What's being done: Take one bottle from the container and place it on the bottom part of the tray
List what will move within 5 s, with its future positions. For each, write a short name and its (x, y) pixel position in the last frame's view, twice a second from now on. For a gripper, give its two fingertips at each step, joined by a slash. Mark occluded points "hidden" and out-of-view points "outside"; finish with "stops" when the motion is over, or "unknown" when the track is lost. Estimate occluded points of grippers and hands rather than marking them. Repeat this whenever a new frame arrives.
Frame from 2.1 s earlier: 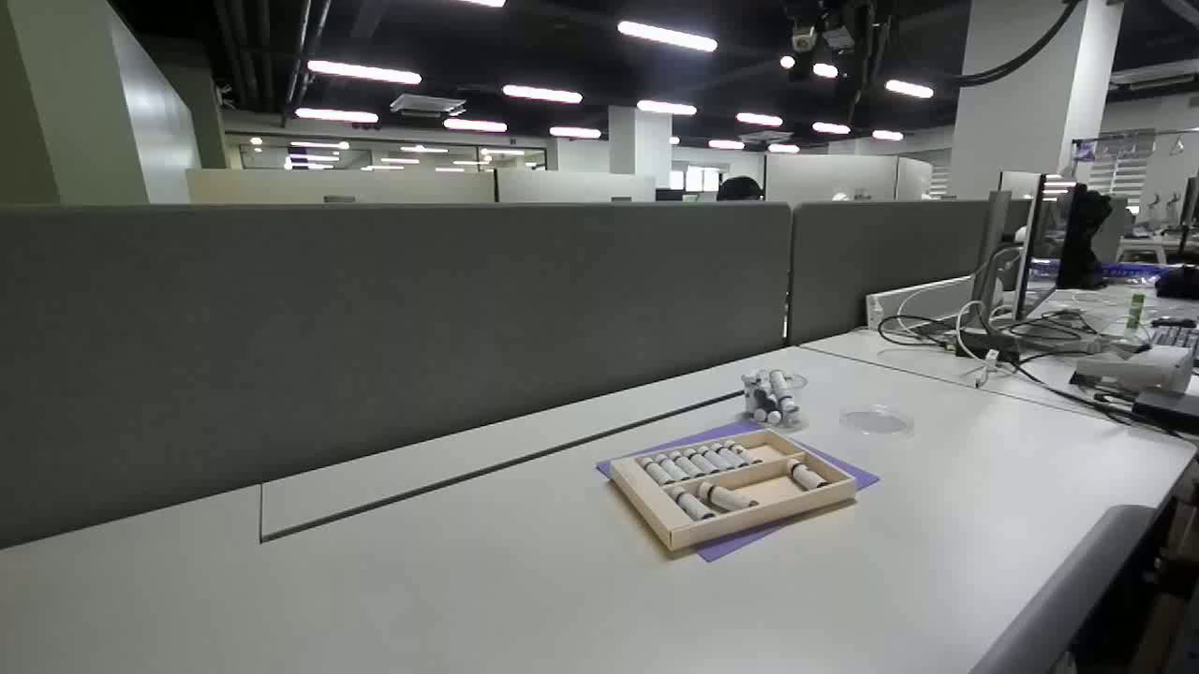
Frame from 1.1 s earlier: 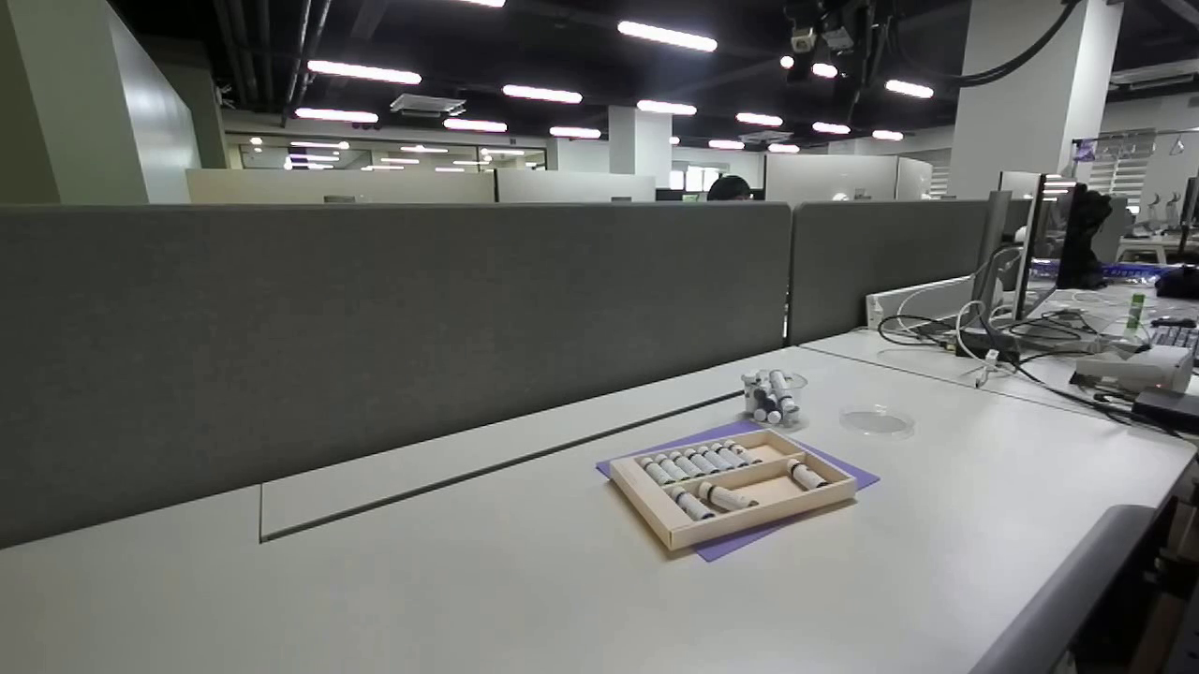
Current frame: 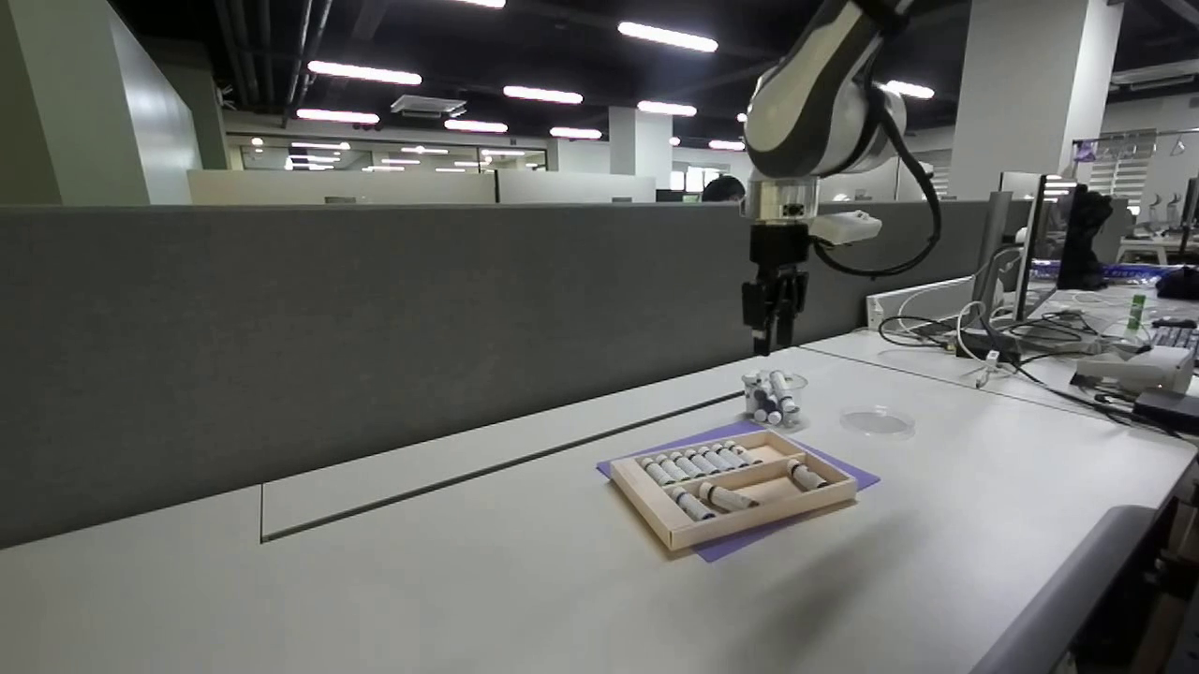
gripper: (780, 343)/(762, 352) (788, 322)/(761, 339) (805, 341)/(774, 353) (797, 351)/(763, 356) (772, 366)/(738, 368) (773, 367)/(739, 369) (782, 371)/(747, 372) (784, 376)/(749, 376) (787, 386)/(752, 384) (788, 383)/(753, 379) (797, 377)/(761, 371)

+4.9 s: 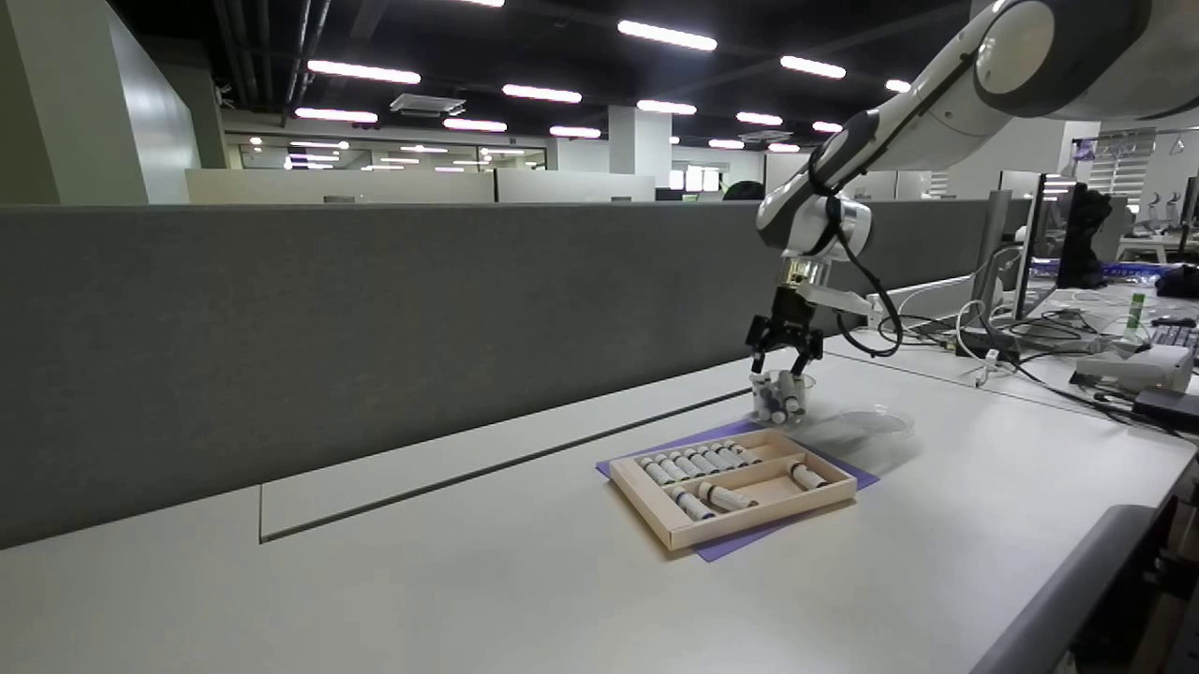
gripper: (793, 378)/(758, 372) (801, 376)/(766, 369) (802, 380)/(783, 377) (801, 382)/(785, 381) (786, 385)/(786, 385) (773, 380)/(762, 380) (782, 349)/(755, 349) (812, 346)/(783, 349) (806, 366)/(777, 371) (789, 370)/(761, 376) (794, 375)/(765, 379)

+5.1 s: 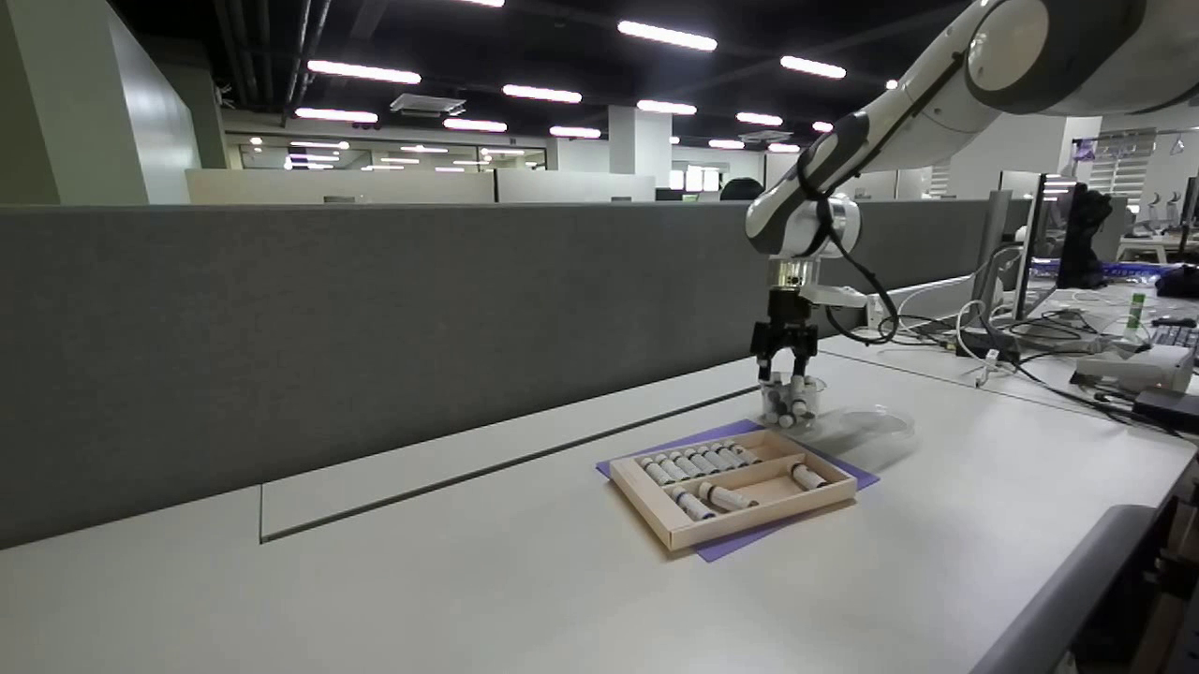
small white bottle: (796, 395) (794, 396) (792, 397) (792, 397) (791, 399) (786, 392) (762, 361) (737, 326) (696, 264) (695, 309) (752, 335)
gripper: (796, 377)/(766, 379) (796, 389)/(761, 379) (802, 392)/(767, 376) (804, 392)/(787, 382) (800, 391)/(793, 386) (801, 391)/(782, 379) (787, 382)/(778, 377) (747, 321)/(739, 314) (707, 251)/(700, 241) (709, 303)/(700, 293) (755, 339)/(744, 330)

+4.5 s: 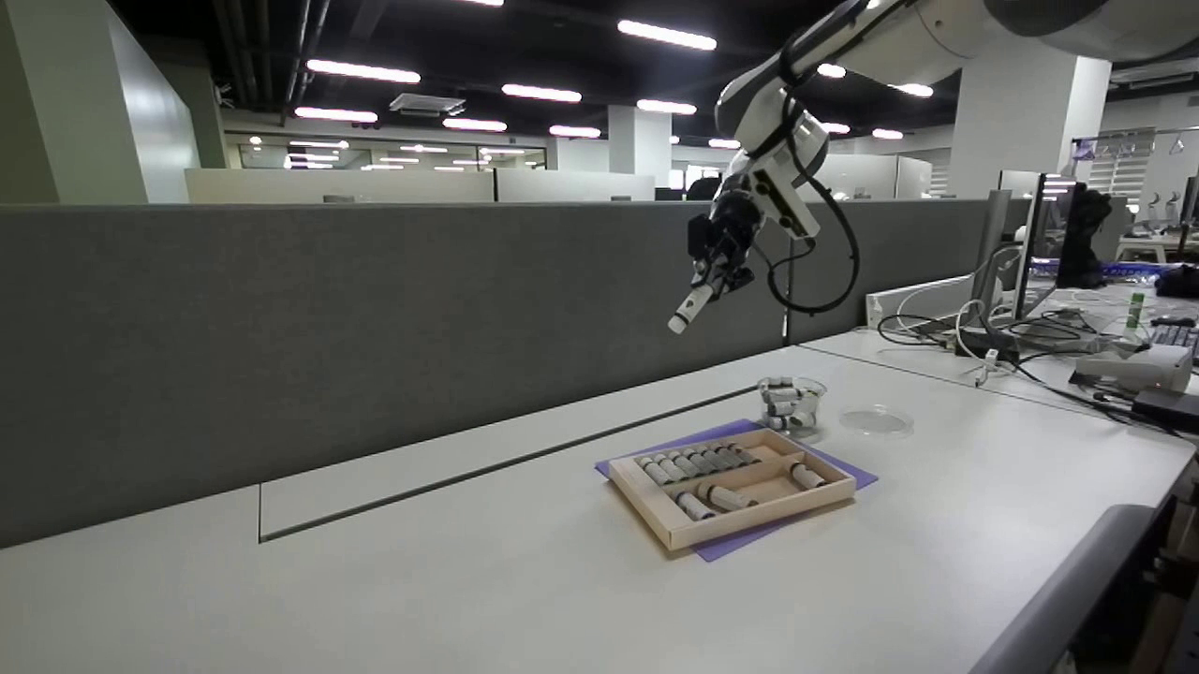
small white bottle: (691, 307) (748, 333) (806, 359) (819, 391) (789, 421) (781, 442) (773, 461) (772, 464) (771, 467) (776, 475) (781, 481)
gripper: (708, 298)/(700, 288) (750, 338)/(739, 329) (822, 341)/(811, 334) (833, 369)/(825, 367) (801, 407)/(793, 406) (786, 421)/(779, 421) (787, 439)/(781, 440) (784, 447)/(777, 449) (778, 440)/(766, 443) (768, 409)/(745, 410) (772, 413)/(766, 414)

